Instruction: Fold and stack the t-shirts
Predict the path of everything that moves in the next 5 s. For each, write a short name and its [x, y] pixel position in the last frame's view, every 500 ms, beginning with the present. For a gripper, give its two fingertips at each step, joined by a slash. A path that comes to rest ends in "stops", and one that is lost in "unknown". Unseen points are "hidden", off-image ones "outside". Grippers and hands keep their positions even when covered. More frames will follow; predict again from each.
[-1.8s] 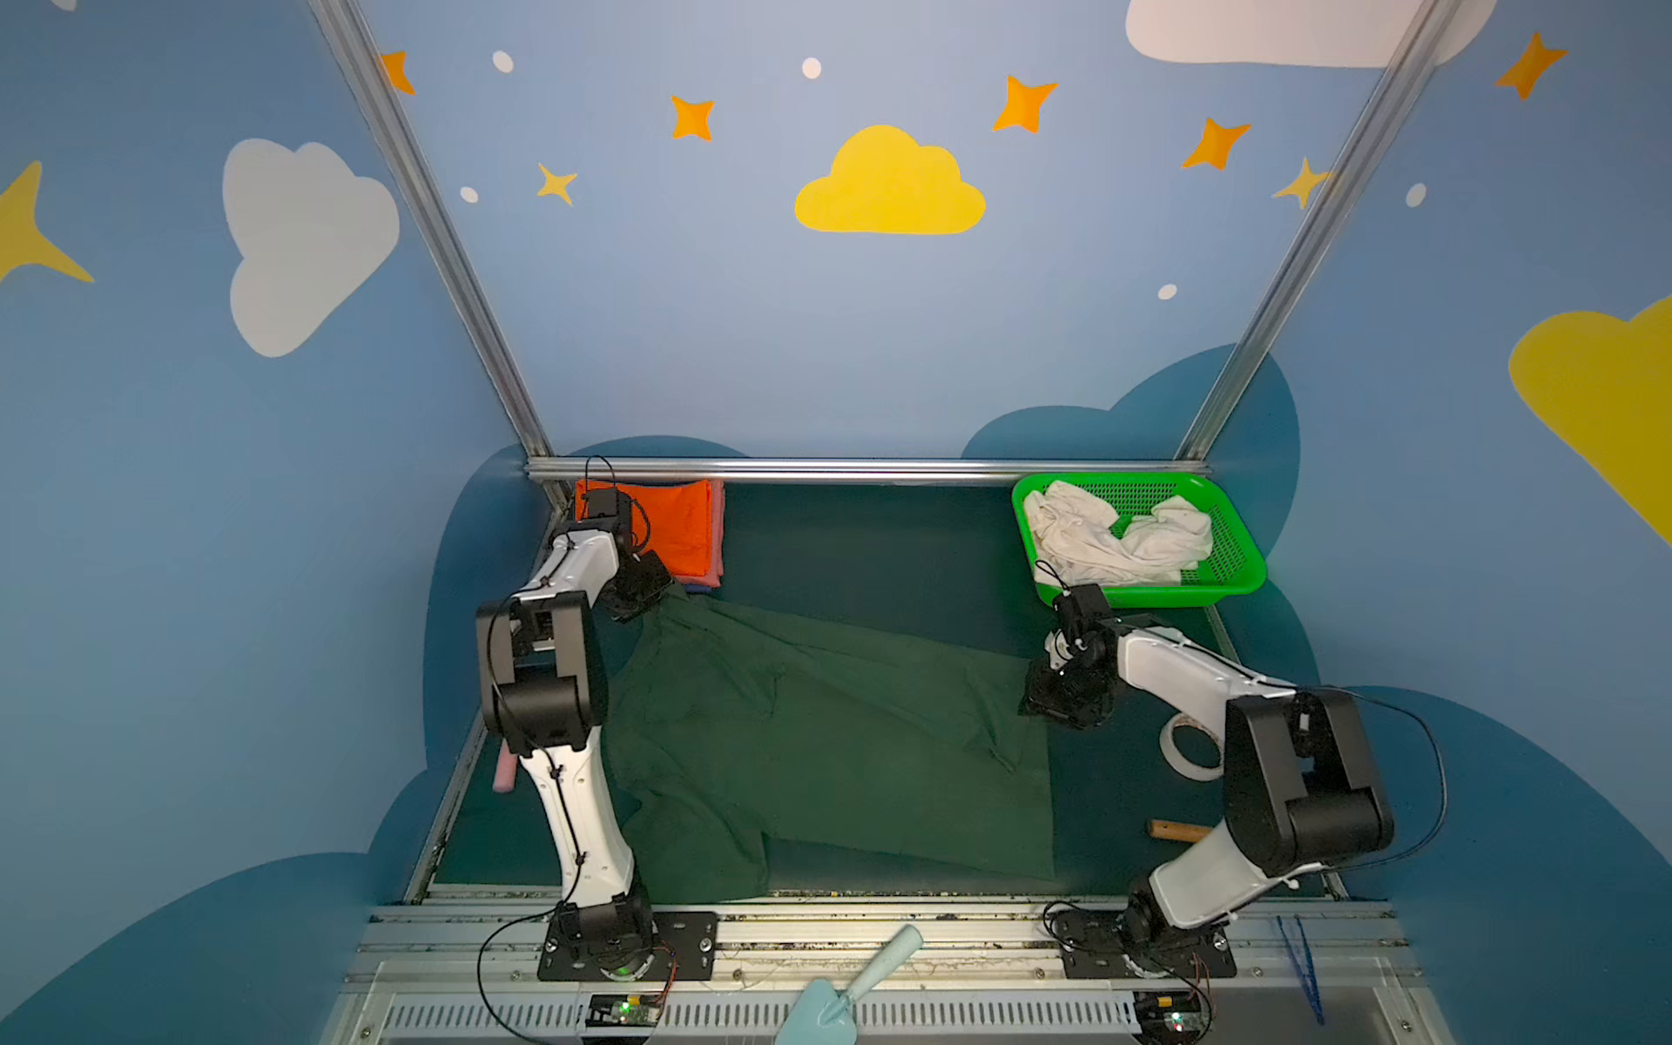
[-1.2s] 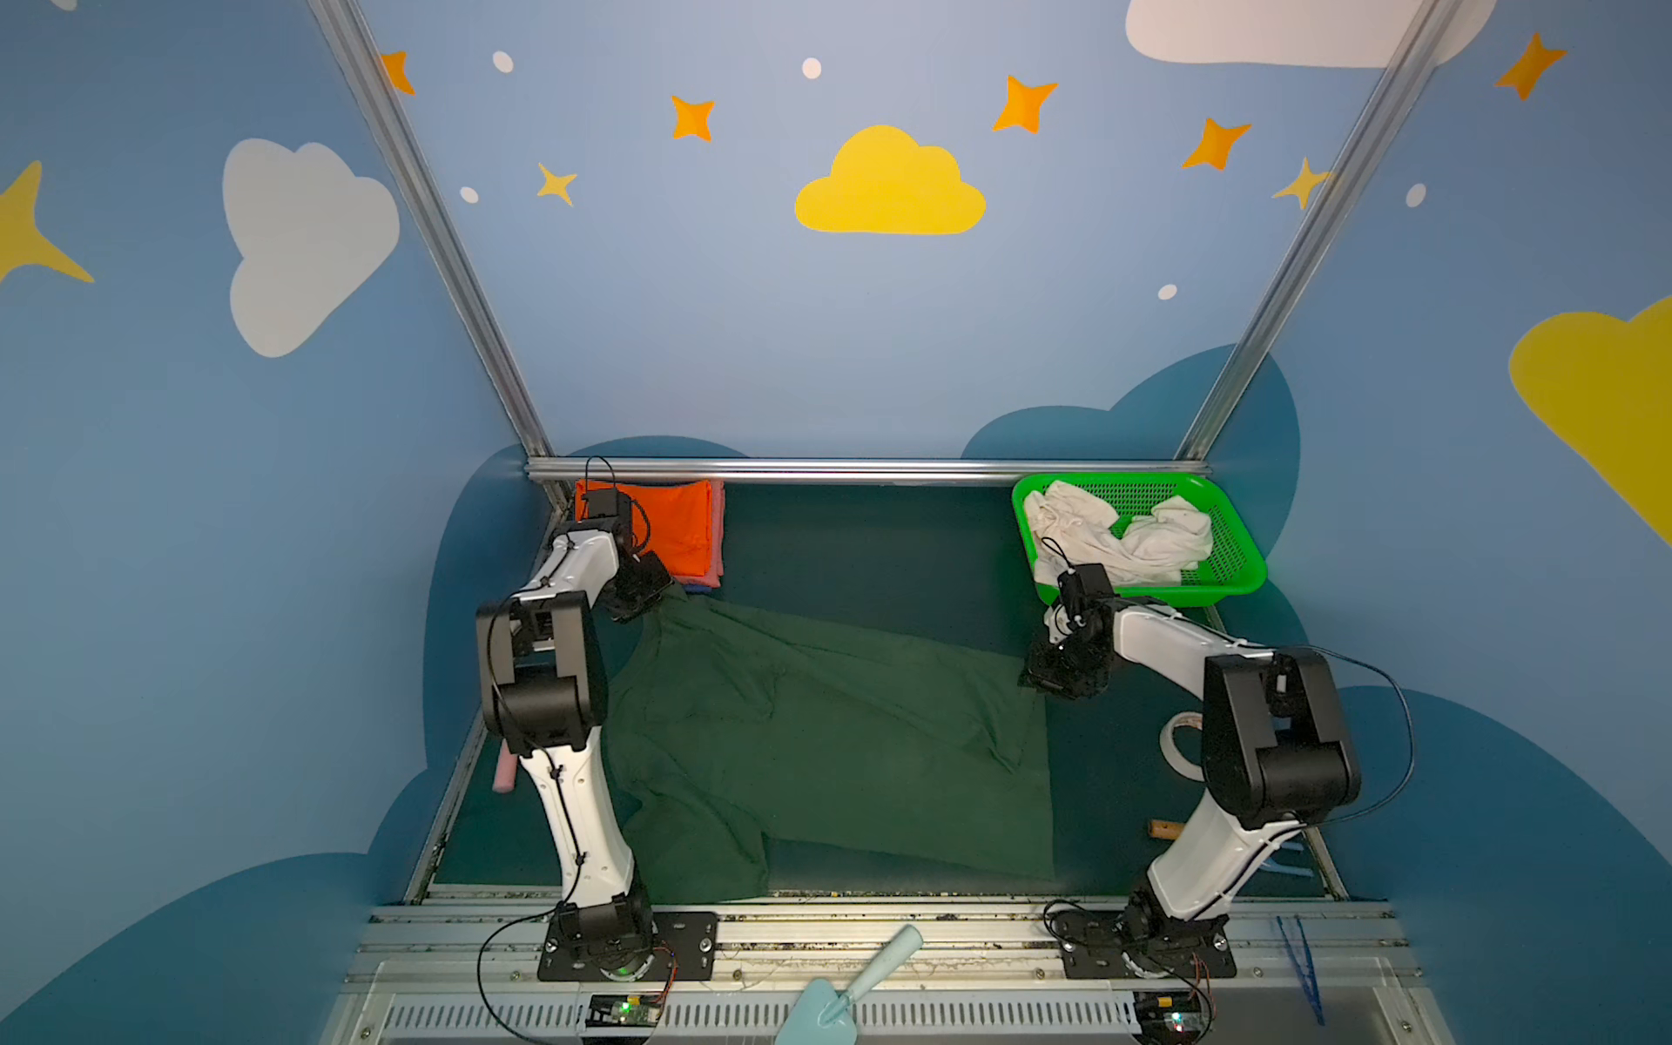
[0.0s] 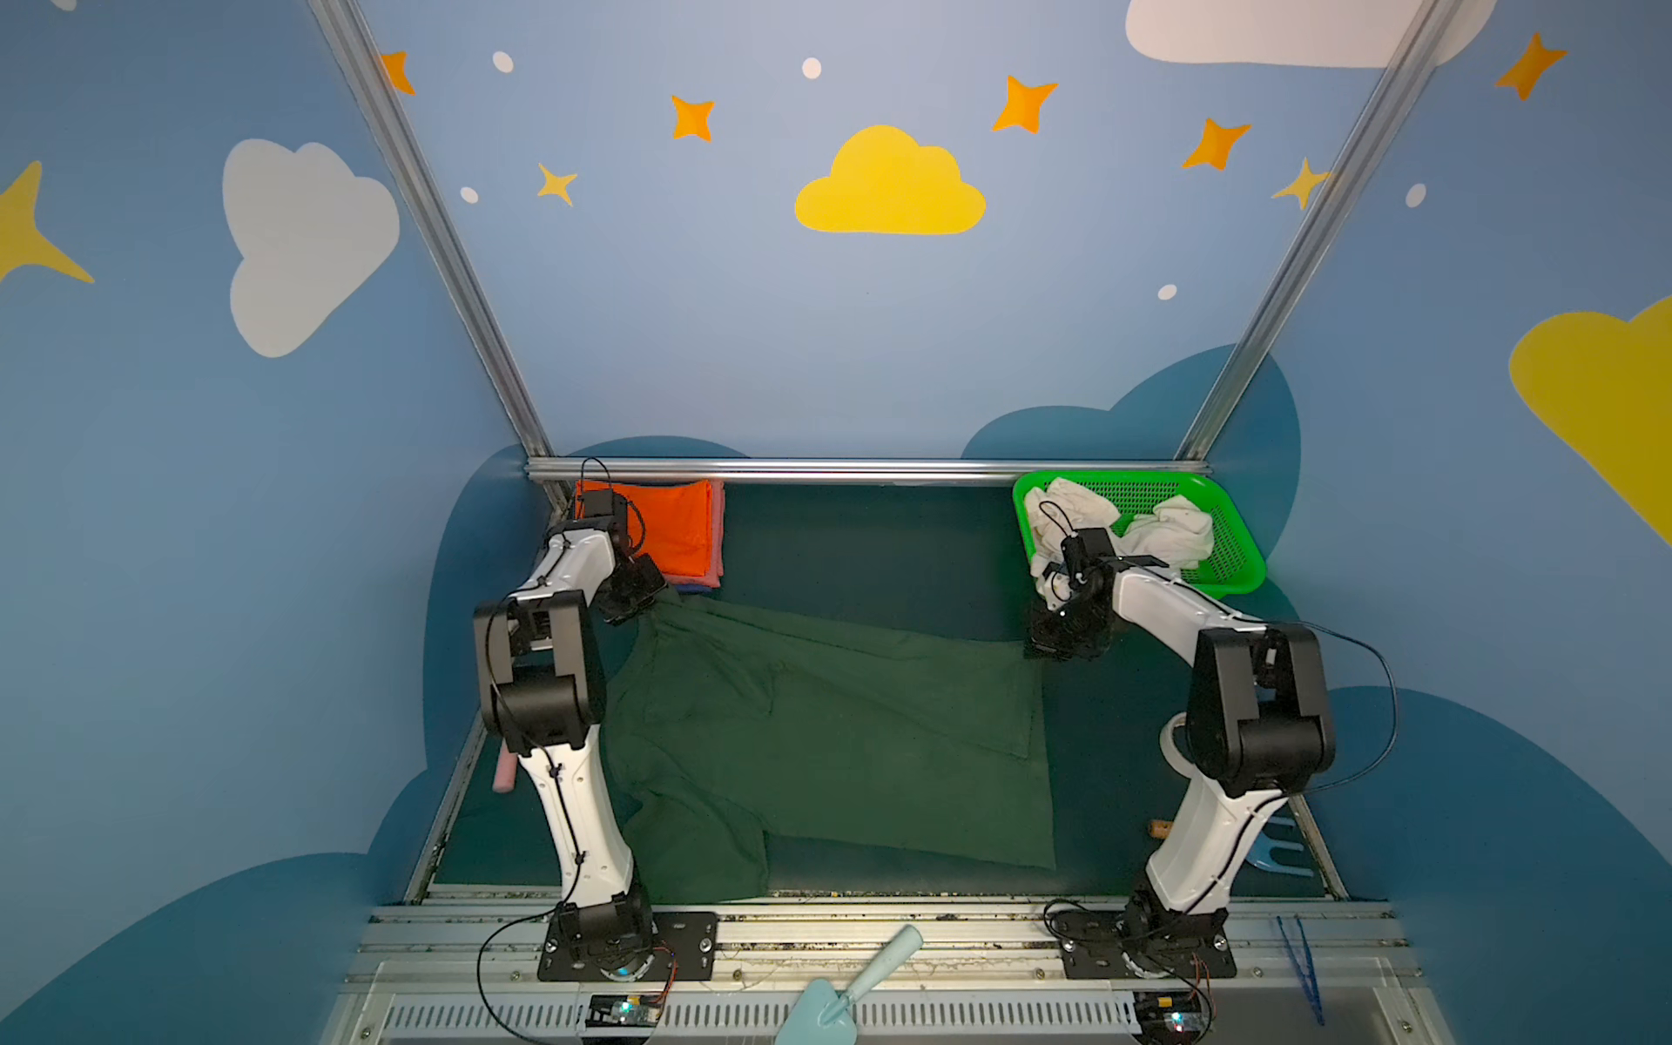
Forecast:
dark green t-shirt: [812, 739] [812, 731] [815, 729] [815, 729] [815, 728] [815, 721] [819, 707] stops
left gripper: [664, 593]/[658, 601] [656, 583]/[651, 590] [661, 583]/[656, 590] [684, 597]/[666, 617] [698, 609]/[672, 635] [703, 590]/[679, 617] [702, 577]/[674, 603] [699, 615]/[665, 643] [701, 742]/[657, 779] [713, 805]/[663, 849] [716, 831]/[668, 874]
right gripper: [1024, 648]/[1029, 656] [1029, 624]/[1035, 632] [1027, 614]/[1037, 624] [991, 637]/[1016, 646] [963, 654]/[999, 662] [954, 624]/[990, 630] [956, 600]/[993, 608] [962, 600]/[997, 614] [968, 628]/[999, 649] stops

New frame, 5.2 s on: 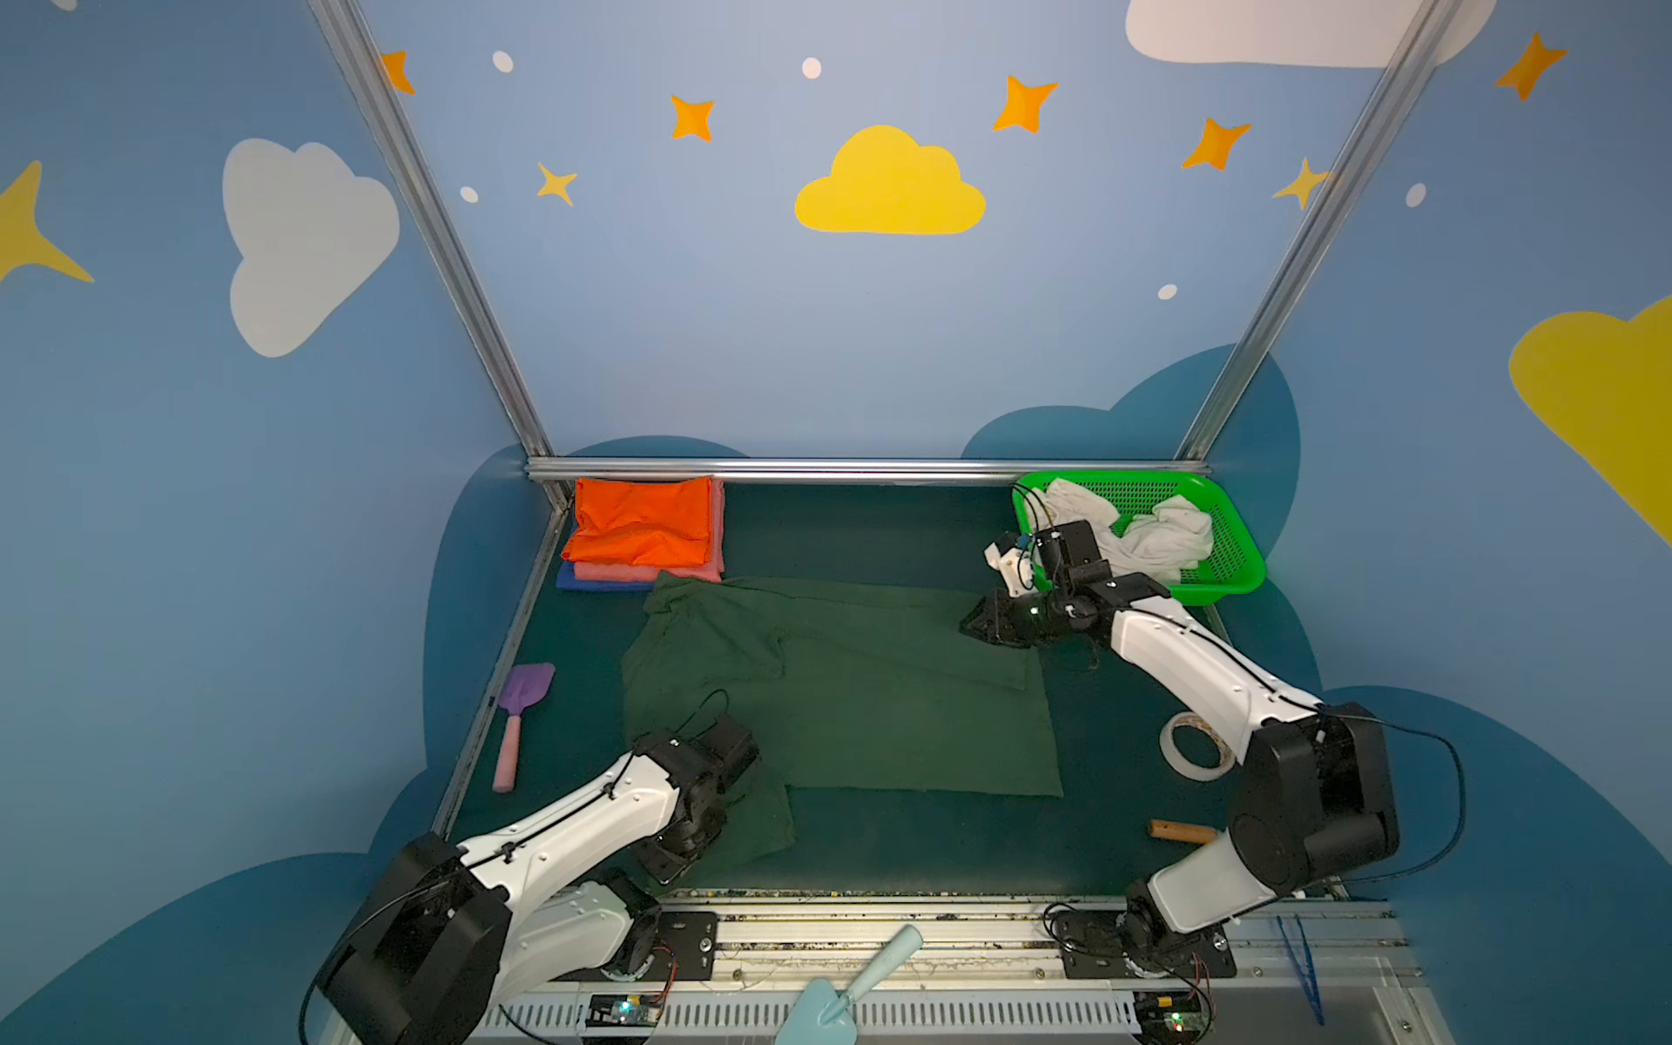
left gripper: [718, 839]/[674, 880] [720, 839]/[674, 880] [716, 841]/[674, 880] [719, 836]/[679, 874] [720, 835]/[684, 868] [715, 831]/[690, 851] [708, 833]/[695, 844] [705, 833]/[695, 840] [701, 819]/[690, 827] [699, 792]/[689, 799] [706, 723]/[696, 730]
right gripper: [959, 624]/[995, 645] [974, 635]/[1008, 658] [981, 653]/[1015, 677] [984, 662]/[1018, 684] [1006, 695]/[1037, 715] [1040, 757]/[1066, 772] [1042, 779]/[1062, 794] [1034, 777]/[1047, 790] [1031, 762]/[1041, 771] [1029, 740]/[1037, 748] [1027, 705]/[1035, 712]

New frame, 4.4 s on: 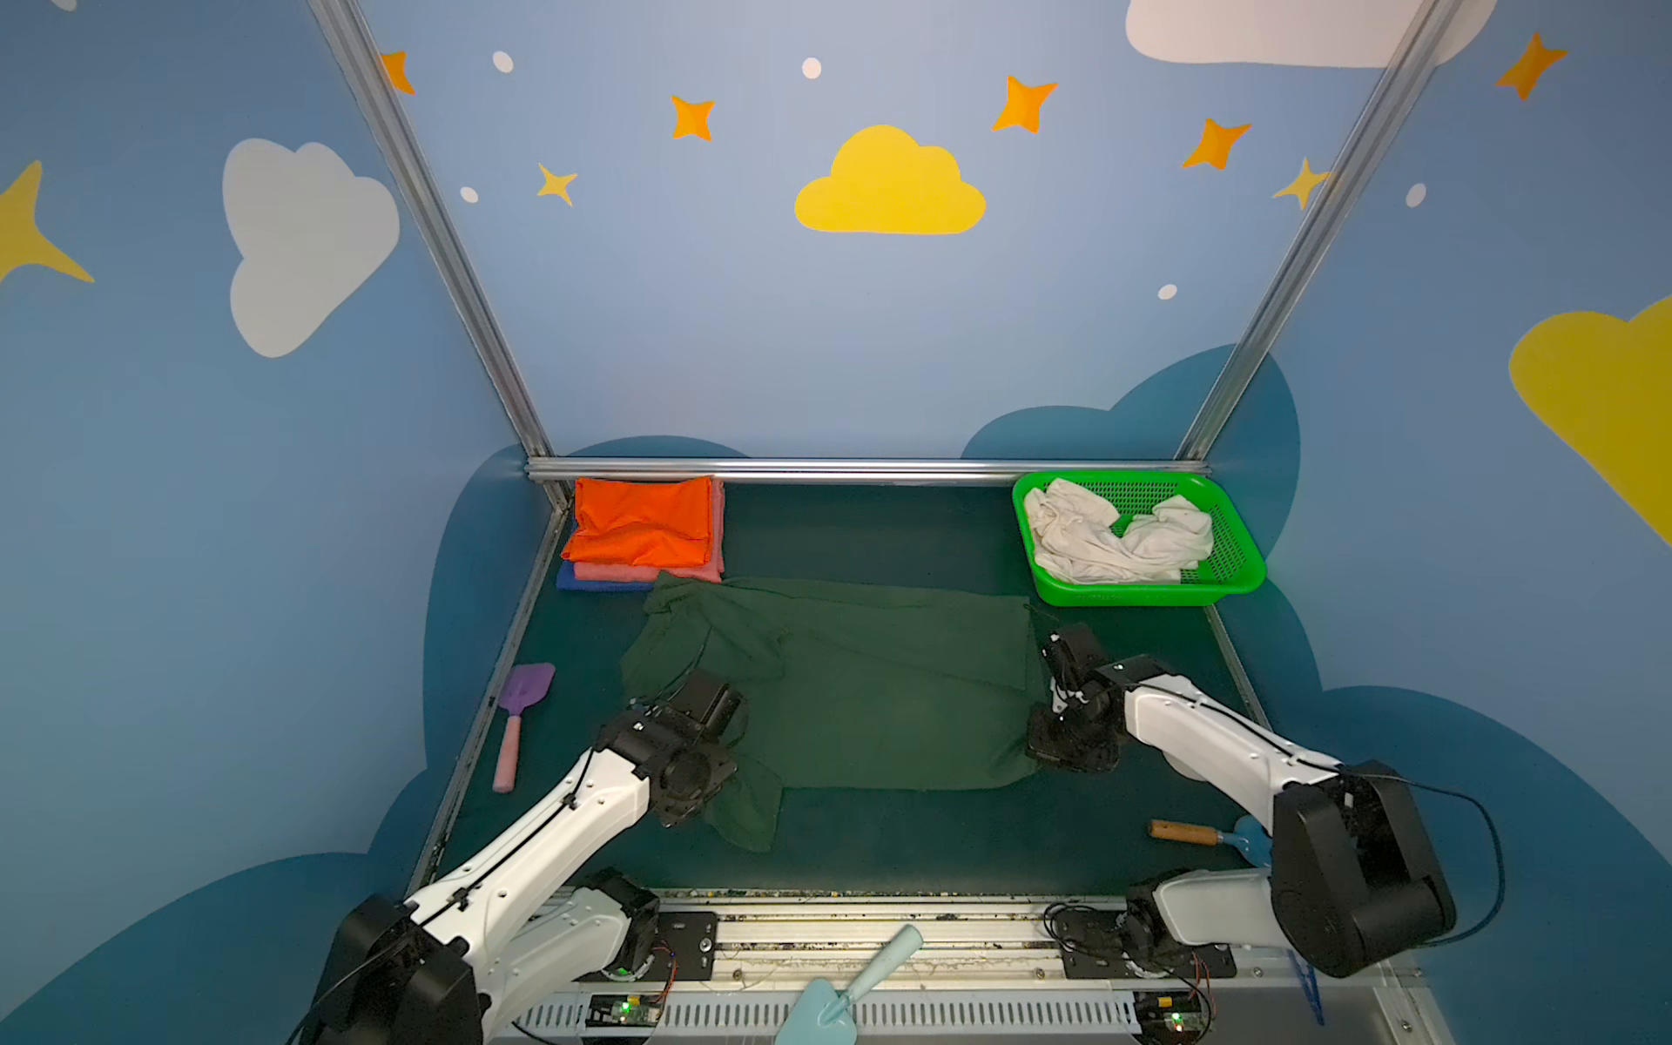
dark green t-shirt: [823, 692] [827, 677] [831, 662] [833, 651] stops
left gripper: [698, 810]/[687, 818] [705, 742]/[694, 748] [712, 673]/[701, 679] [719, 624]/[709, 629] [728, 605]/[708, 613] [737, 590]/[698, 607] [735, 631]/[689, 656] [743, 648]/[700, 674] [761, 610]/[724, 633] [769, 555]/[737, 579] [761, 601]/[723, 625]
right gripper: [1029, 750]/[1037, 758] [1027, 715]/[1035, 721] [1025, 679]/[1033, 685] [1021, 655]/[1029, 660] [1014, 648]/[1027, 657] [1010, 636]/[1037, 649] [1001, 632]/[1034, 646] [991, 637]/[1027, 653] [981, 643]/[1019, 657] [964, 651]/[1004, 662] [963, 661]/[1005, 668]

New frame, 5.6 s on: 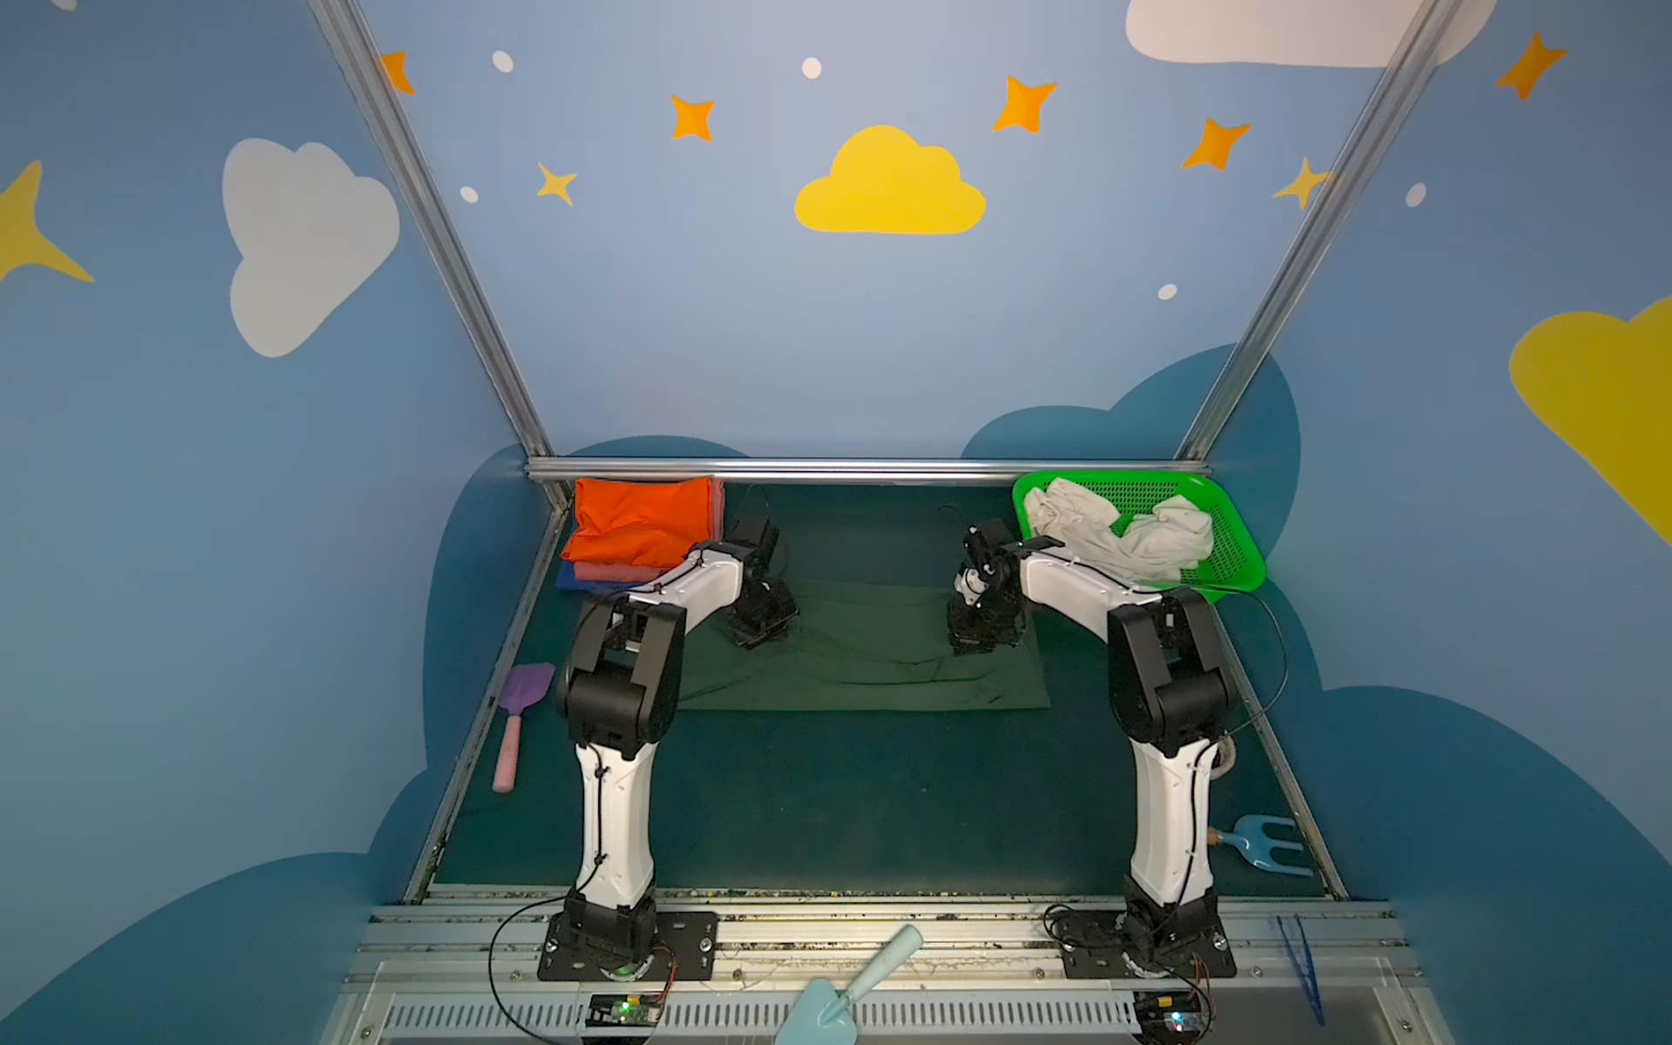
dark green t-shirt: [833, 648] [833, 648] [835, 651] [852, 667] [896, 676] [940, 684] [900, 679] [880, 679] stops
left gripper: [792, 619]/[755, 645] [771, 618]/[733, 644] [755, 622]/[714, 648] [762, 641]/[718, 666] [813, 608]/[770, 630] [865, 575]/[823, 593] [864, 560]/[827, 580] [862, 554]/[828, 575] [876, 540]/[836, 561] [865, 583]/[810, 598] [851, 693]/[808, 704]
right gripper: [951, 648]/[990, 653] [947, 632]/[987, 637] [946, 628]/[989, 634] [960, 675]/[1009, 683] [967, 720]/[1015, 729] [974, 765]/[1021, 776] [893, 777]/[942, 783] [856, 791]/[908, 796] [892, 782]/[938, 791] [935, 789]/[972, 802] [936, 804]/[968, 816]

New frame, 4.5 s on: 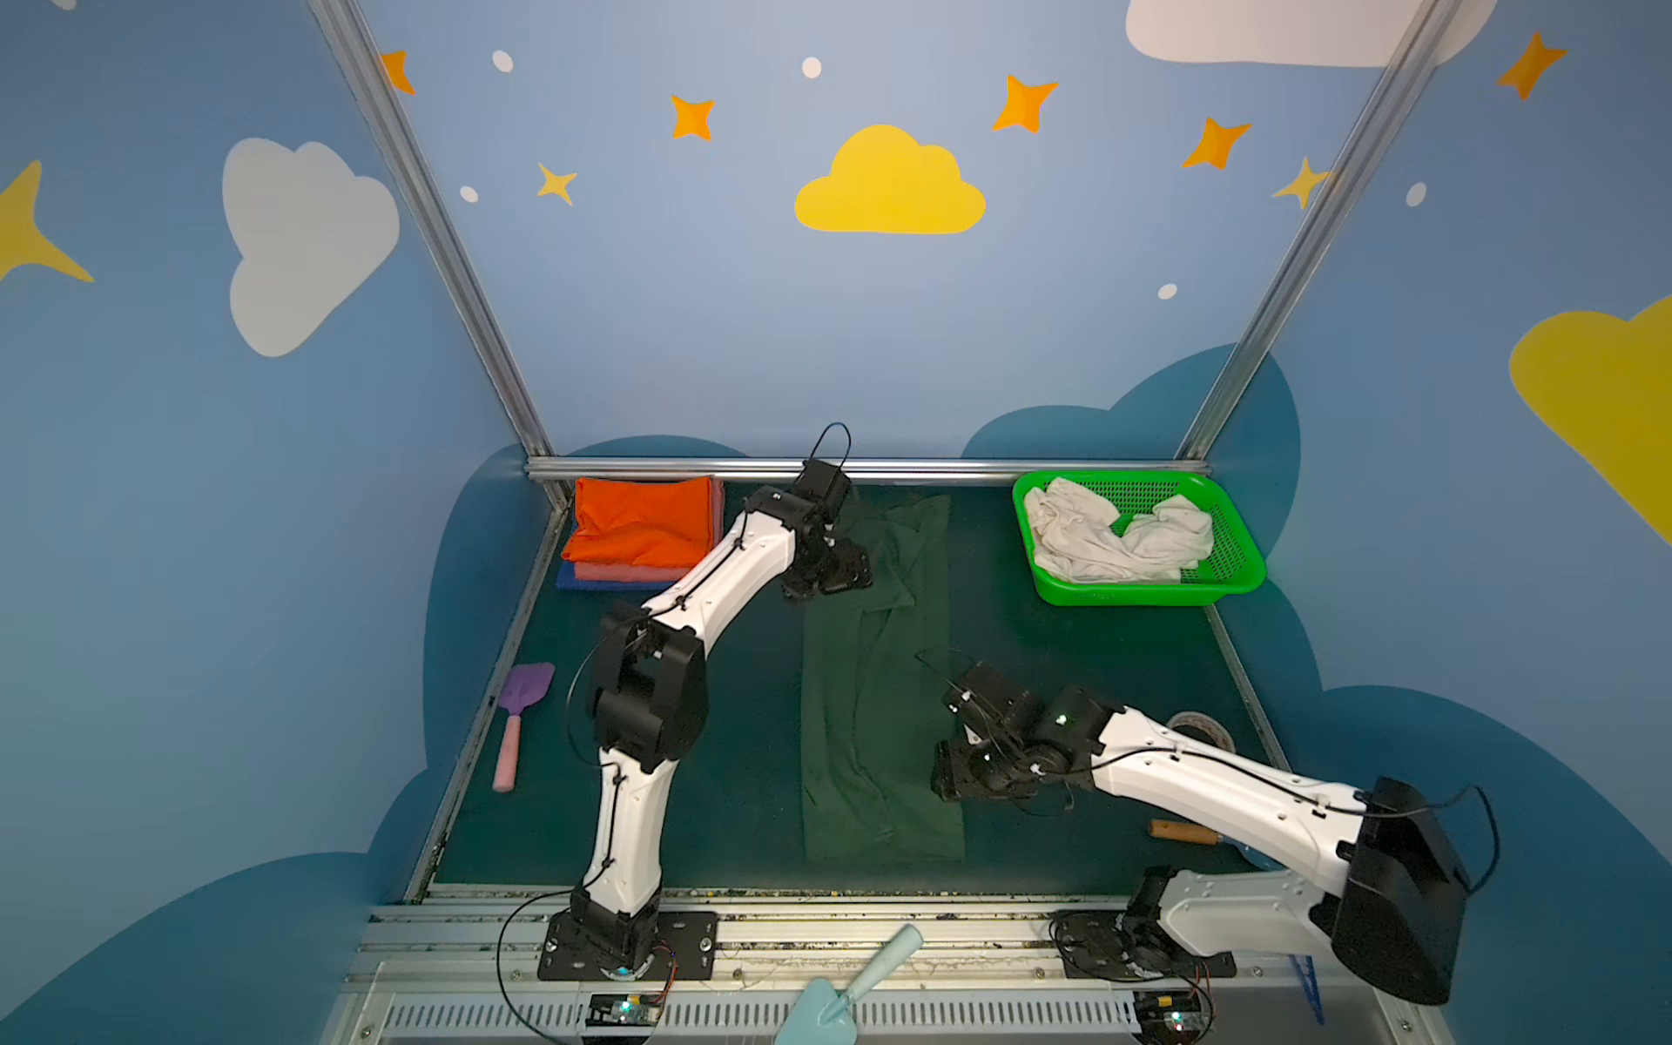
dark green t-shirt: [880, 679] [880, 679] [880, 679] [880, 679] [880, 686] [878, 645] [878, 623] [878, 612] stops
left gripper: [865, 583]/[810, 598] [851, 693]/[808, 704] [837, 804]/[805, 810] [823, 839]/[810, 844] [819, 839]/[810, 844] [826, 740]/[820, 748] [822, 663]/[816, 669] [816, 622]/[811, 628] [818, 610]/[811, 616] [822, 593]/[810, 609] [821, 574]/[803, 602]
right gripper: [935, 789]/[972, 802] [936, 804]/[968, 816] [938, 819]/[965, 830] [948, 833]/[961, 839] [959, 838]/[968, 843] [970, 759]/[976, 767] [957, 675]/[962, 681] [946, 629]/[951, 634] [939, 616]/[947, 621] [936, 601]/[950, 613] [941, 586]/[961, 609]

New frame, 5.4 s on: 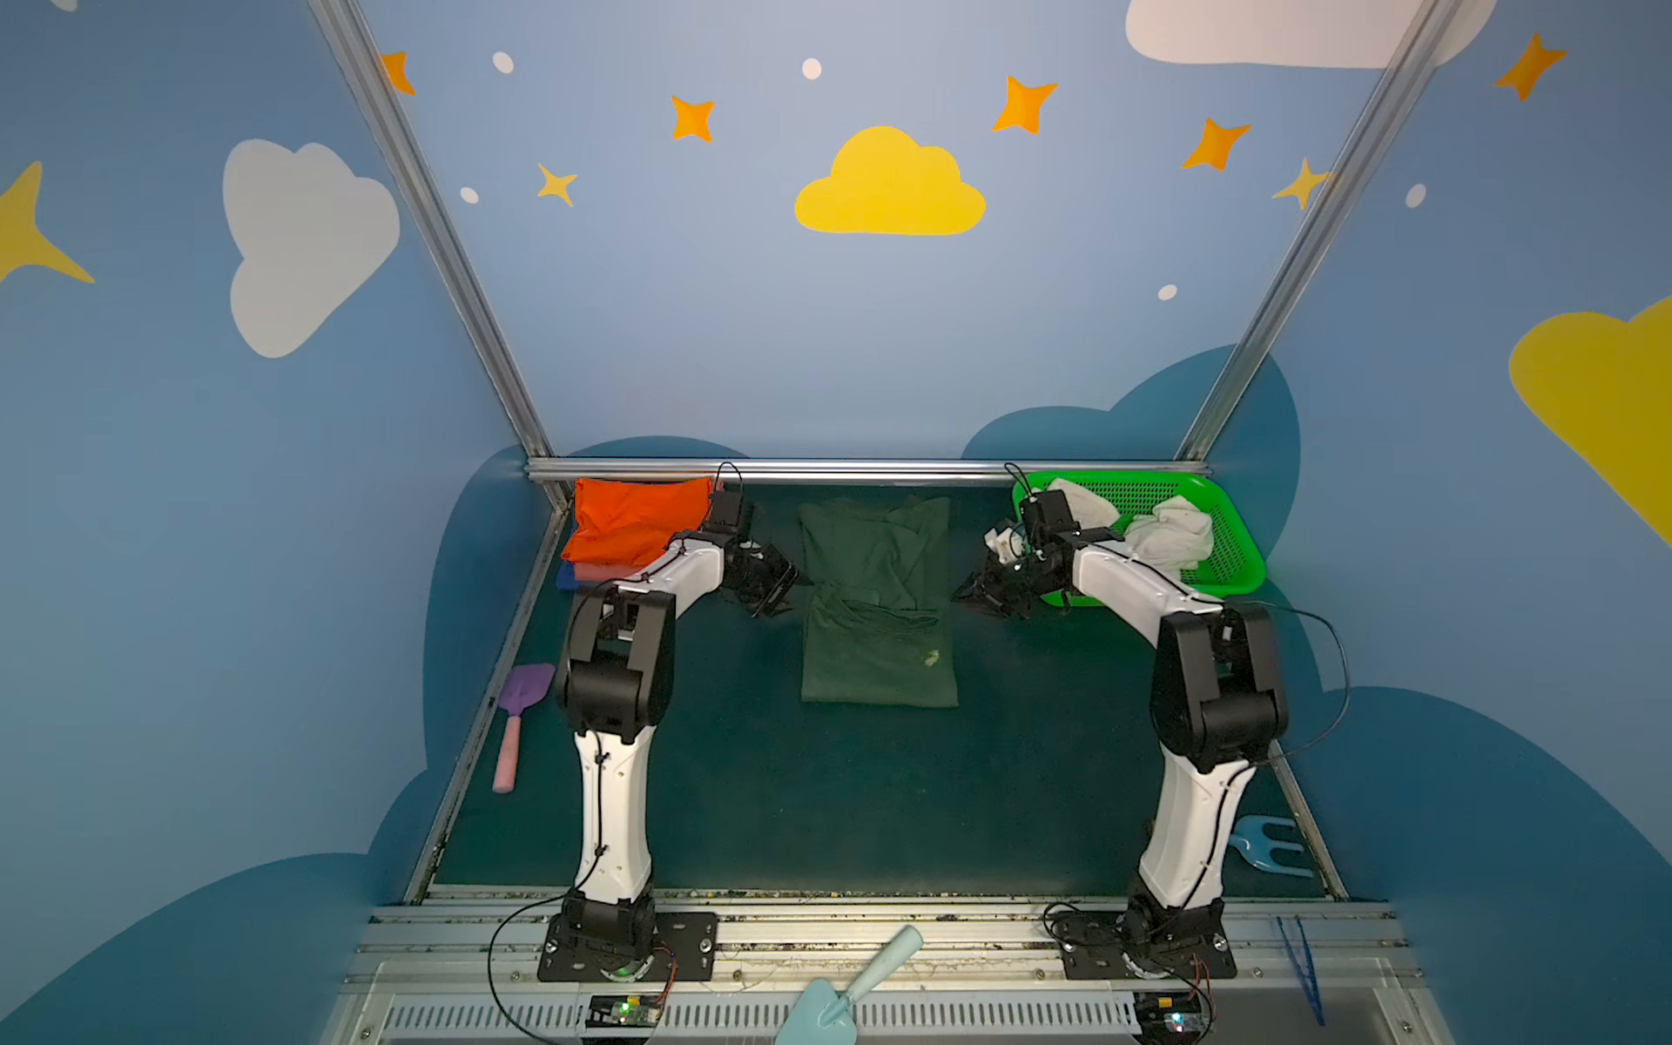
dark green t-shirt: [878, 601] [878, 601] [878, 601] [878, 601] [878, 601] [878, 601] [878, 601] [876, 613] [873, 646] [874, 648] [874, 620]
left gripper: [805, 580]/[786, 609] [810, 602]/[788, 628] [816, 625]/[790, 648] [819, 647]/[789, 668] [812, 671]/[784, 691] [814, 679]/[794, 698] [813, 682]/[801, 695] [807, 698]/[802, 705] [801, 732]/[796, 740] [803, 715]/[798, 723] [812, 622]/[807, 630]
right gripper: [954, 590]/[982, 609] [948, 589]/[976, 605] [942, 587]/[969, 601] [942, 596]/[968, 609] [955, 654]/[983, 670] [946, 684]/[969, 701] [944, 684]/[958, 698] [952, 701]/[957, 709] [960, 736]/[966, 744] [959, 718]/[967, 726] [955, 626]/[962, 634]

